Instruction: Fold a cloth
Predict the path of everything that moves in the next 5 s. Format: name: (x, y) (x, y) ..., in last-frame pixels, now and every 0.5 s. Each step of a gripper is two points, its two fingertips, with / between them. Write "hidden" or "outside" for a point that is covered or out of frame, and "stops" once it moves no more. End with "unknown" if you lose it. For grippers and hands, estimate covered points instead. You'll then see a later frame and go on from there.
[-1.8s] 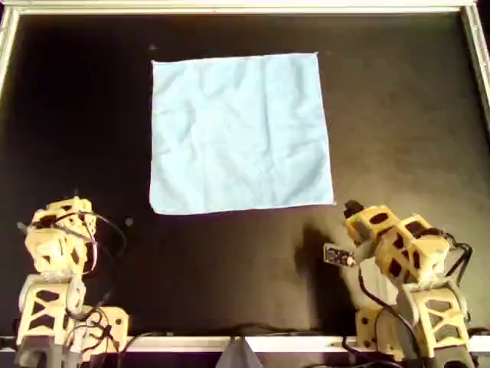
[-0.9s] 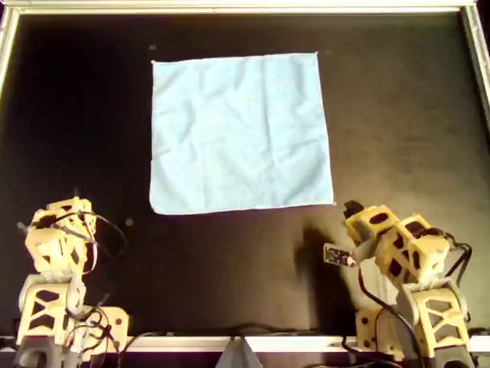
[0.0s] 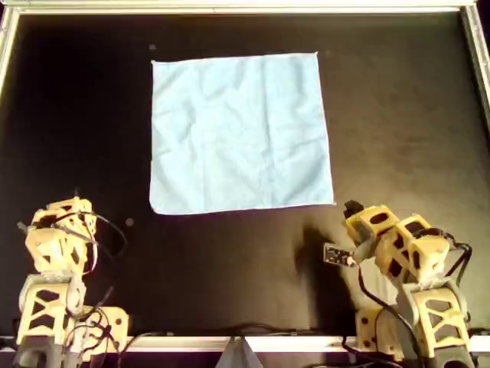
light blue cloth: (240, 135) (240, 135) (240, 135) (240, 135) (240, 135) (240, 135) (240, 135) (242, 137) (244, 140) (246, 143) (246, 148)
left gripper: (75, 191)/(78, 191) (127, 219)/(130, 221) (130, 219)/(133, 222) (129, 219)/(138, 228) (138, 212)/(147, 221) (147, 205)/(156, 214) (156, 198)/(165, 207) (159, 200)/(165, 206) (161, 202)/(165, 206) (161, 206)/(163, 208) (158, 213)/(160, 215)
right gripper: (347, 205)/(351, 202) (345, 205)/(349, 202) (344, 202)/(348, 199) (332, 209)/(338, 201) (329, 203)/(334, 195) (326, 198)/(329, 189) (322, 193)/(324, 183) (325, 196)/(326, 188) (328, 198)/(329, 193) (330, 201)/(331, 197) (331, 205)/(333, 202)

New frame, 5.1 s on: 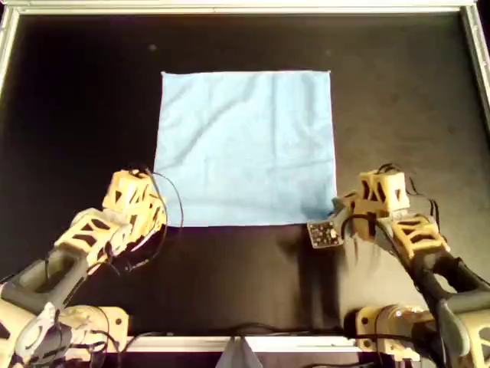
light blue cloth: (246, 149) (246, 135) (246, 122) (246, 111) stops
left gripper: (157, 214)/(159, 216) (166, 169)/(168, 171) (174, 124)/(176, 127) (173, 93)/(175, 96) (175, 85)/(177, 87) (174, 81)/(177, 83) (163, 73)/(175, 75) (147, 64)/(159, 68) (107, 92)/(118, 101) (105, 131)/(115, 140) (108, 164)/(118, 169)
right gripper: (332, 206)/(333, 202) (325, 165)/(327, 162) (319, 124)/(321, 121) (320, 90)/(323, 87) (321, 84)/(323, 81) (321, 79)/(324, 75) (323, 76)/(330, 64) (340, 55)/(347, 40) (368, 95)/(373, 77) (375, 154)/(380, 138) (374, 200)/(378, 185)

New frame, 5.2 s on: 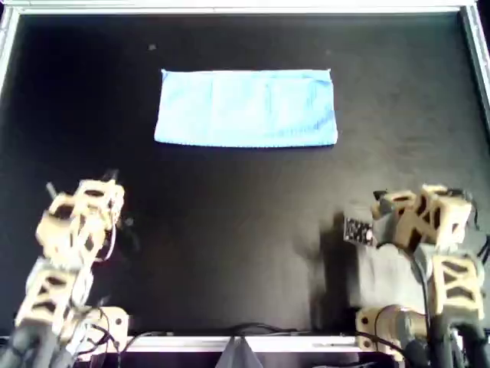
light blue cloth: (247, 108) (247, 108) (247, 108) (247, 108) (247, 108) (247, 108) (247, 108) (247, 108) (247, 109) (247, 121) (245, 148)
left gripper: (106, 173)/(116, 173) (118, 202)/(127, 205) (132, 173)/(142, 182) (146, 144)/(156, 153) (155, 131)/(165, 142) (158, 129)/(167, 138) (160, 129)/(166, 136) (163, 133)/(165, 135) (163, 134)/(165, 136) (160, 144)/(163, 146) (151, 171)/(153, 173)
right gripper: (371, 208)/(375, 192) (358, 219)/(364, 205) (335, 203)/(341, 188) (321, 161)/(326, 146) (314, 152)/(317, 138) (315, 147)/(317, 133) (316, 141)/(319, 129) (316, 135)/(319, 130) (317, 139)/(320, 135) (320, 152)/(322, 148) (325, 175)/(327, 171)

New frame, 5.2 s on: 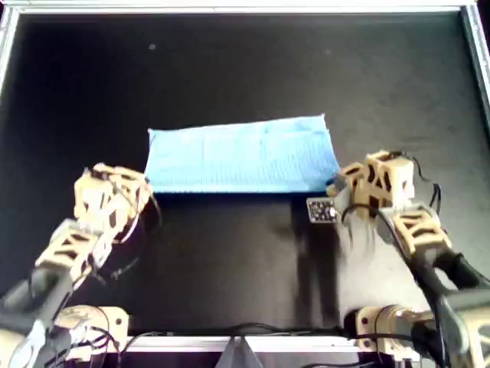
light blue cloth: (244, 159) (243, 174) (247, 182) (248, 183) (248, 183) (248, 183) (248, 183) (248, 183) (247, 182) (245, 181) (234, 179)
left gripper: (147, 182)/(149, 184) (145, 198)/(147, 200) (140, 191)/(148, 206) (128, 185)/(136, 190) (121, 180)/(129, 181) stops
right gripper: (327, 184)/(329, 180) (329, 208)/(332, 204) (330, 208)/(333, 201) (336, 213)/(341, 203) (341, 209)/(348, 196) (336, 218)/(342, 207) (331, 224)/(335, 212) (329, 215)/(332, 203) (328, 203)/(331, 194) (328, 188)/(331, 183) (283, 174)/(285, 170)

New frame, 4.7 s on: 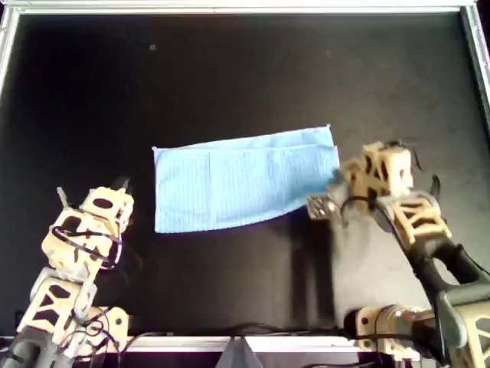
light blue cloth: (244, 180) (227, 177) (204, 179) (197, 182) stops
left gripper: (120, 179)/(129, 180) (120, 179)/(129, 180) (120, 179)/(129, 180) (119, 178)/(127, 179) (106, 174)/(113, 175) (102, 171)/(110, 172) (97, 169)/(105, 170) (91, 168)/(99, 169) (84, 167)/(93, 168) (87, 173)/(94, 174) (94, 184)/(99, 184)
right gripper: (328, 182)/(331, 179) (252, 168)/(255, 164) (178, 176)/(181, 172) (158, 197)/(160, 193) (155, 201)/(151, 189) (204, 189)/(204, 177) (252, 188)/(254, 177) (298, 196)/(302, 187) (344, 203)/(349, 196) (370, 205)/(375, 199) (381, 202)/(386, 198)

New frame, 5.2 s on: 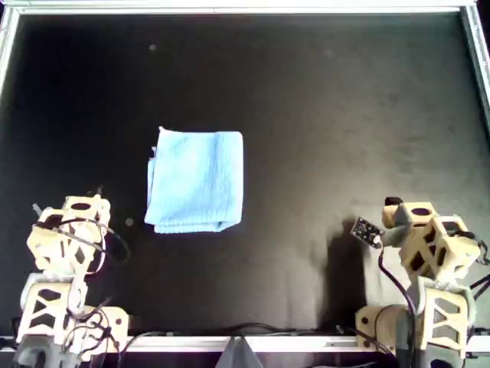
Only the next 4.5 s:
left gripper: (97, 188)/(101, 189) (104, 201)/(107, 203) (112, 218)/(115, 220) (116, 225)/(119, 228) stops

